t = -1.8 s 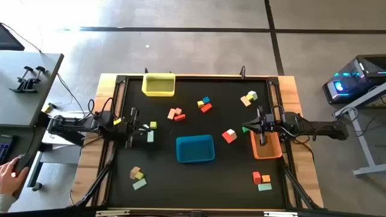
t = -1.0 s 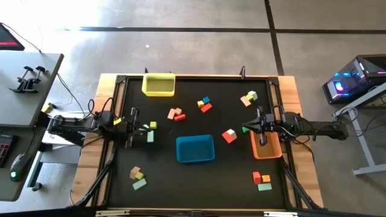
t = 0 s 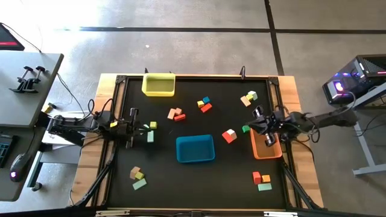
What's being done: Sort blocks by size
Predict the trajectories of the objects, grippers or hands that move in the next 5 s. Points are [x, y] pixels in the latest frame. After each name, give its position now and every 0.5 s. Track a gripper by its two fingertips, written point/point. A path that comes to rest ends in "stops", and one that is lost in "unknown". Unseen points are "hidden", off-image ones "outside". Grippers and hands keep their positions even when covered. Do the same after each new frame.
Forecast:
right gripper: [245, 123]/[245, 125] [229, 125]/[230, 128] [234, 124]/[235, 130] [239, 123]/[241, 132] [243, 124]/[245, 133] [244, 125]/[246, 131] [248, 126]/[250, 132] [261, 133]/[263, 139] [262, 137]/[265, 143] [259, 136]/[262, 145] [255, 133]/[257, 144]

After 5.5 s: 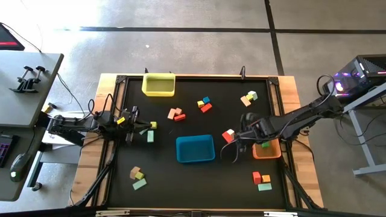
mint rectangular block: [139, 184] [139, 184] [139, 184] [139, 184] hidden hidden hidden hidden [163, 175] [178, 158] [191, 144]
left gripper: [152, 125]/[152, 127] [152, 123]/[152, 125] [151, 124]/[151, 126] [153, 131]/[152, 138] [145, 168]/[151, 177] [141, 172]/[148, 182] [138, 176]/[145, 186] [137, 180]/[142, 188] [153, 175]/[156, 182] [179, 153]/[180, 161] [193, 140]/[193, 147]
right gripper: [250, 130]/[252, 144] [224, 136]/[224, 149] [216, 140]/[215, 149] [213, 136]/[213, 146] [212, 131]/[212, 142] [210, 130]/[210, 140] [208, 128]/[209, 138] [207, 127]/[208, 137] [209, 132]/[210, 142] [213, 138]/[214, 148] [216, 141]/[215, 151]

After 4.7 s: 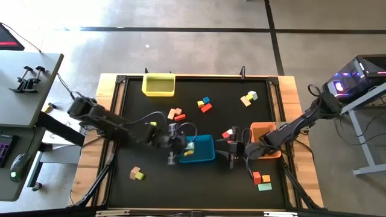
mint rectangular block: [188, 146] [193, 142] [197, 144] stops
left gripper: [190, 142]/[191, 149] [195, 139]/[195, 146] [198, 138]/[198, 149] [188, 120]/[186, 134] [177, 115]/[176, 127] [169, 118]/[168, 127] [166, 117]/[167, 124] [163, 115]/[165, 121] [164, 118]/[165, 125] [150, 122]/[149, 132] [144, 123]/[142, 135]

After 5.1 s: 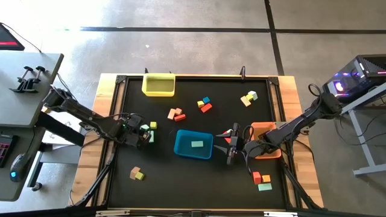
mint wedge block: [144, 129] [144, 129] [144, 127] [146, 115] [158, 88] [157, 83] hidden hidden hidden [154, 86] [154, 86]
left gripper: [144, 123]/[142, 135] [145, 124]/[142, 134] [145, 123]/[142, 131] [148, 111]/[146, 119] [157, 84]/[160, 91] [154, 79]/[159, 87] [154, 80]/[160, 90] [161, 86]/[167, 96] [169, 92]/[173, 101] [174, 97]/[177, 106] [174, 101]/[178, 109]
right gripper: [216, 136]/[213, 146] [216, 136]/[213, 146] [216, 136]/[213, 146] [216, 136]/[213, 146] [216, 136]/[213, 146] [216, 135]/[213, 145] [215, 130]/[213, 140] [215, 119]/[212, 129] [215, 109]/[212, 117] [215, 103]/[212, 110] [217, 103]/[213, 110]

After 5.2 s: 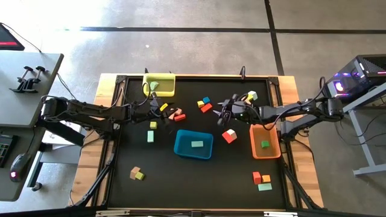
right gripper: [217, 103]/[213, 110] [218, 103]/[214, 110] [218, 102]/[215, 109] [213, 98]/[211, 107] [209, 95]/[207, 105] [207, 96]/[207, 102] [214, 96]/[215, 103] [236, 113]/[237, 120] [253, 129]/[255, 136] [255, 132]/[259, 140] [253, 126]/[258, 136]

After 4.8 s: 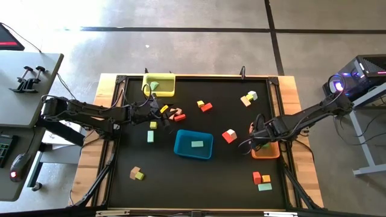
tan rectangular block: [245, 101] [245, 101] [245, 101] hidden [245, 101] [243, 102] [236, 104] [228, 107] [206, 136] [197, 148] [195, 151]
right gripper: [255, 131]/[259, 140] [252, 119]/[255, 128] [249, 107]/[250, 116] [248, 97]/[242, 104] [249, 98]/[242, 105] [246, 100]/[241, 104] [238, 102]/[233, 107] [230, 104]/[226, 109] [207, 132]/[205, 140] [198, 144]/[198, 152] [197, 148]/[197, 155]

